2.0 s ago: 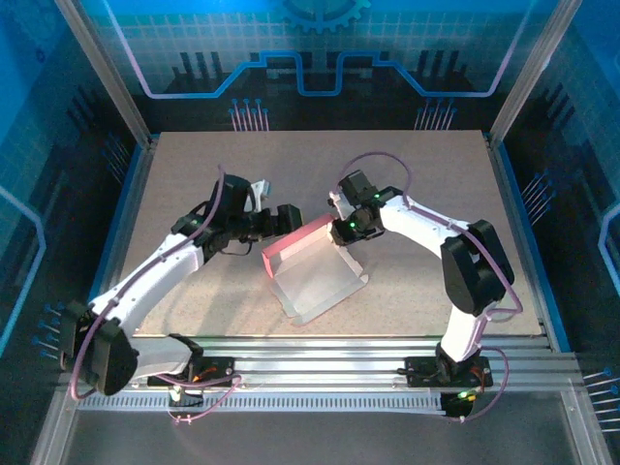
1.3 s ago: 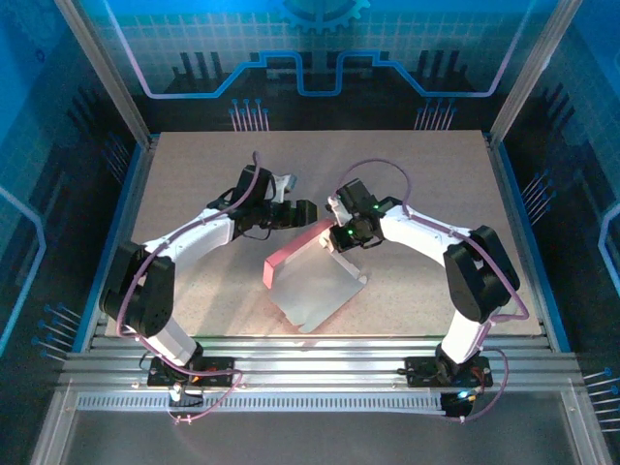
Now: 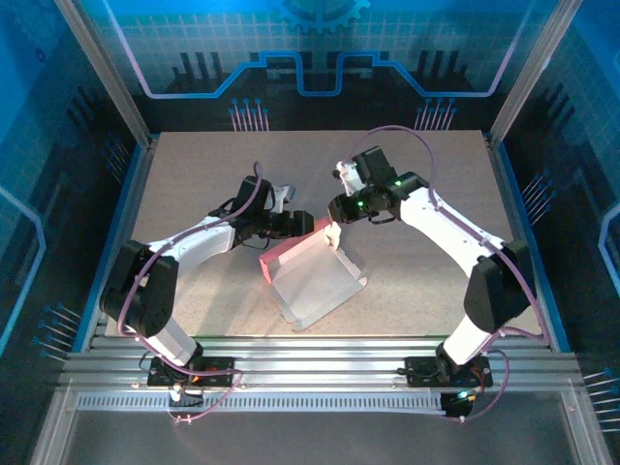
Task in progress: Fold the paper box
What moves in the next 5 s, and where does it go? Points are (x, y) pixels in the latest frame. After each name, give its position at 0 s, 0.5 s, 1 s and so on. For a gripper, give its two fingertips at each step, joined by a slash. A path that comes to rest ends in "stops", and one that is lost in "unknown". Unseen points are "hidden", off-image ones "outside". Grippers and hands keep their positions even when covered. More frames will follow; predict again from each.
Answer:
pink and white paper box: (311, 272) (311, 272) (311, 271) (314, 271) (321, 271) (324, 271) (324, 271) (324, 270) (326, 270) stops
robot's left gripper: (298, 228)/(314, 226) (298, 228)/(314, 226) (299, 228)/(315, 226) (302, 227)/(317, 226) (306, 226)/(317, 224) (307, 222)/(318, 220) (299, 214)/(313, 211) (280, 230)/(297, 229) (278, 254)/(298, 255) (279, 257)/(300, 258) (280, 257)/(301, 259)
robot's right gripper: (332, 213)/(340, 210) (350, 219)/(354, 218) (340, 235)/(345, 233) (330, 236)/(337, 231) (330, 230)/(338, 225) (330, 228)/(339, 222) (332, 229)/(340, 224) (324, 209)/(333, 204) (325, 213)/(334, 207) (326, 212)/(334, 206) (326, 203)/(334, 196)

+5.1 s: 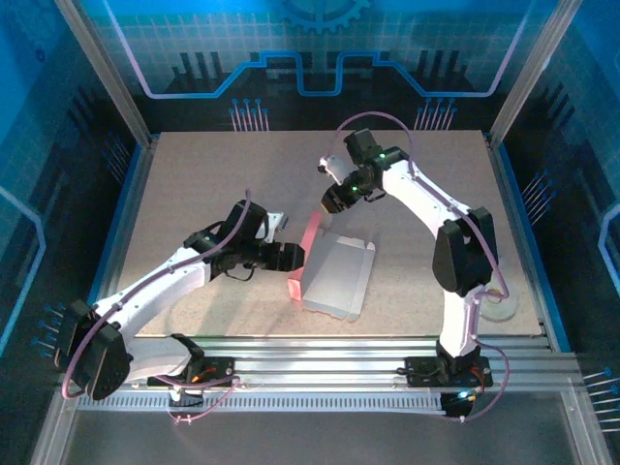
pink and white paper box: (329, 268) (329, 268) (324, 268) (317, 276) (310, 284) (305, 289) (302, 292) (304, 293) stops
robot's left gripper: (281, 257)/(302, 259) (281, 258)/(310, 260) (277, 258)/(308, 259) (284, 253)/(310, 253) (287, 257)/(311, 258) (286, 260)/(309, 262) (286, 259)/(308, 261) (288, 259)/(306, 261) (292, 251)/(310, 255) (288, 246)/(309, 251) (280, 248)/(301, 251)
robot's right gripper: (325, 206)/(333, 199) (327, 211)/(331, 207) (330, 211)/(331, 211) (334, 227)/(334, 226) (331, 236)/(332, 236) (330, 239)/(331, 239) (326, 243)/(326, 242) (322, 247)/(323, 247) (329, 239)/(338, 232) (319, 232)/(328, 223) (317, 237)/(320, 233)

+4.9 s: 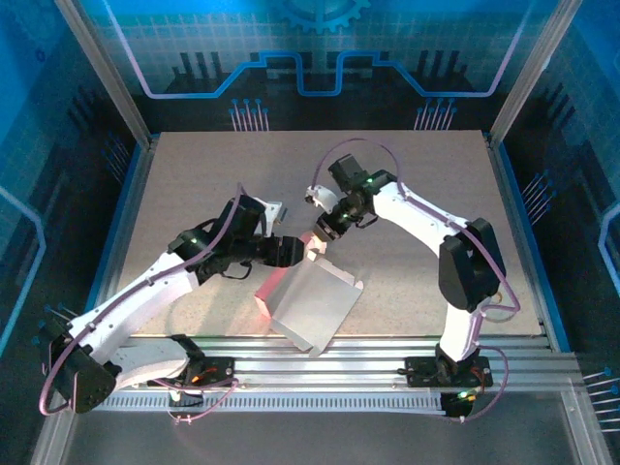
pink and white paper box: (308, 293) (304, 283) (311, 269) (314, 264) (316, 264) (317, 264) (317, 264) (319, 269) stops
robot's left gripper: (280, 247)/(302, 250) (285, 251)/(305, 255) (303, 279)/(321, 286) (304, 298)/(323, 303) (304, 300)/(324, 304) (305, 300)/(324, 304) (319, 278)/(338, 281) (286, 225)/(307, 226) (301, 217)/(320, 216) (317, 211)/(335, 211) (320, 213)/(337, 212)
robot's right gripper: (317, 236)/(322, 230) (327, 226)/(328, 226) (345, 215)/(346, 215) (346, 215)/(347, 215) (345, 221)/(345, 221) (342, 226)/(343, 225) stops

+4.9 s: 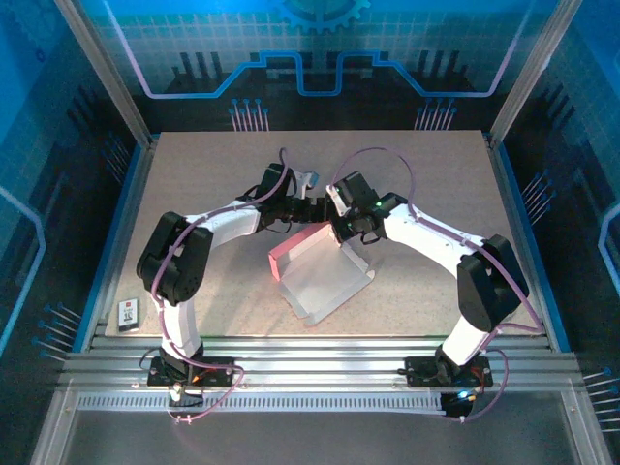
pink and white paper box: (319, 270) (315, 268) (315, 268) (313, 268) (312, 267) (311, 266) (308, 266) (307, 262) stops
robot's left gripper: (320, 213)/(337, 212) (321, 213)/(337, 212) (321, 213)/(337, 212) (321, 213)/(337, 213) (323, 214)/(337, 214) (326, 215)/(340, 215) (322, 213)/(335, 212) (320, 212)/(334, 211) (323, 210)/(338, 210) (318, 199)/(340, 199) (272, 223)/(301, 225)
robot's right gripper: (339, 226)/(340, 225) (333, 229)/(341, 225) (345, 231)/(366, 220) (343, 233)/(354, 227) (332, 235)/(340, 229) (330, 228)/(336, 224) (327, 222)/(332, 219) (330, 216)/(333, 215) (323, 225)/(334, 218) (342, 242)/(358, 235) (354, 263)/(369, 266)

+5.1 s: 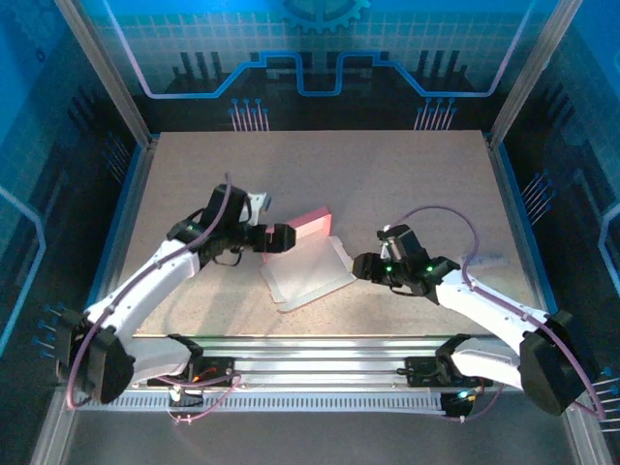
pink and white paper box: (305, 259) (305, 259) (305, 259) (305, 259) (305, 259) (305, 259) (305, 258) (306, 252) (306, 247) (317, 241) (338, 247)
robot's left gripper: (264, 237)/(293, 238) (255, 277)/(282, 270) (258, 282)/(285, 274) (258, 283)/(286, 276) (258, 285)/(286, 278) (258, 287)/(286, 280) (259, 287)/(287, 280) (261, 288)/(289, 280) (267, 275)/(294, 267) (268, 267)/(295, 260) (271, 254)/(298, 250)
robot's right gripper: (356, 267)/(370, 270) (357, 277)/(371, 282) (352, 276)/(363, 280) (353, 276)/(362, 279) (353, 271)/(361, 273) (353, 270)/(361, 272) (350, 268)/(358, 270) (350, 265)/(355, 266) (355, 261)/(356, 261) (371, 241)/(372, 241) (391, 236)/(392, 236)

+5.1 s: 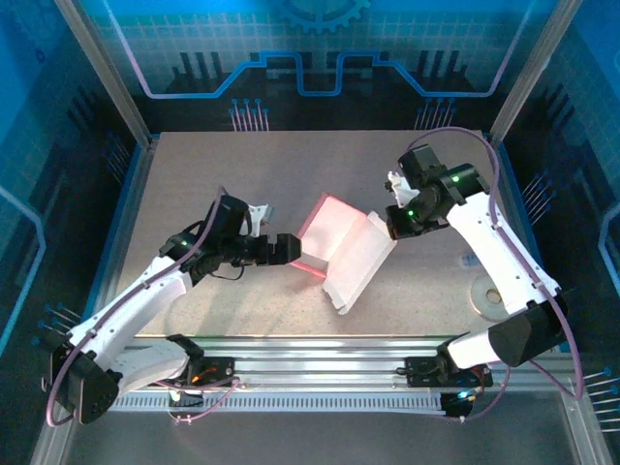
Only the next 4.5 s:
pink and white paper box: (342, 249) (342, 264) (342, 264) (344, 266) (341, 258) (332, 243) (324, 229) (319, 230) stops
robot's left gripper: (273, 253)/(300, 250) (295, 221)/(319, 229) (320, 213)/(335, 219) (328, 217)/(334, 219) (320, 218)/(326, 217) (295, 224)/(299, 220) (275, 232)/(278, 225) (271, 241)/(274, 233) stops
robot's right gripper: (393, 233)/(394, 233) (394, 240)/(395, 240) (394, 240)/(395, 240) (393, 240)/(395, 239) (383, 223)/(404, 219) (383, 234)/(405, 234) (379, 241)/(399, 242) (364, 235)/(380, 233) (360, 229)/(369, 228) (360, 230)/(362, 229)

